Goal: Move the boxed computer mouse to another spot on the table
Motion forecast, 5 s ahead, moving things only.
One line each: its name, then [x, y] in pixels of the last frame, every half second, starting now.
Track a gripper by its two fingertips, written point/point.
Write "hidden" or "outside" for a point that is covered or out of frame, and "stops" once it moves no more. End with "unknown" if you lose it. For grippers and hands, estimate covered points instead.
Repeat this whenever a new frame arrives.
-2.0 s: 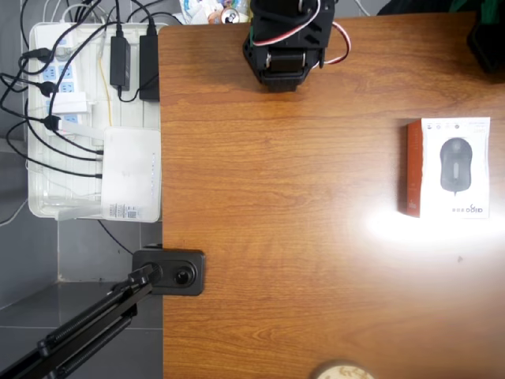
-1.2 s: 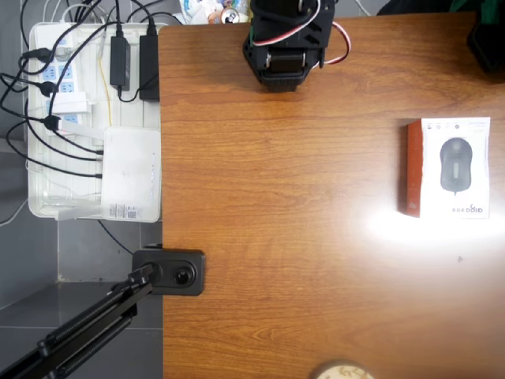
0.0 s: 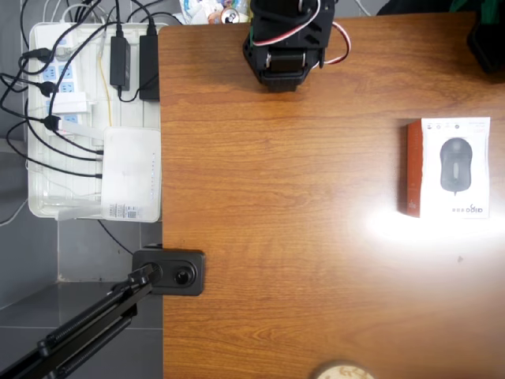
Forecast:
white and orange mouse box: [448, 167] [448, 167] [448, 167] [448, 167] [448, 167] [448, 167] [448, 167] [454, 169] [445, 222] [282, 210] [237, 172]
black robot gripper: outside outside outside outside outside outside [413, 162]/[488, 144] [413, 162]/[483, 150] [408, 204]/[474, 198] [274, 178]/[311, 214] [240, 144]/[263, 188]

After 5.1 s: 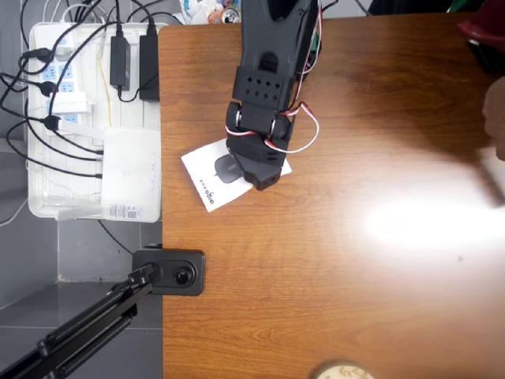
white and orange mouse box: [236, 163] [237, 156] [238, 148] stops
black robot gripper: [239, 138]/[261, 181] [238, 189]/[254, 216] [236, 239]/[246, 252] [273, 170]/[277, 174] [283, 38]/[290, 41] outside outside outside outside outside outside

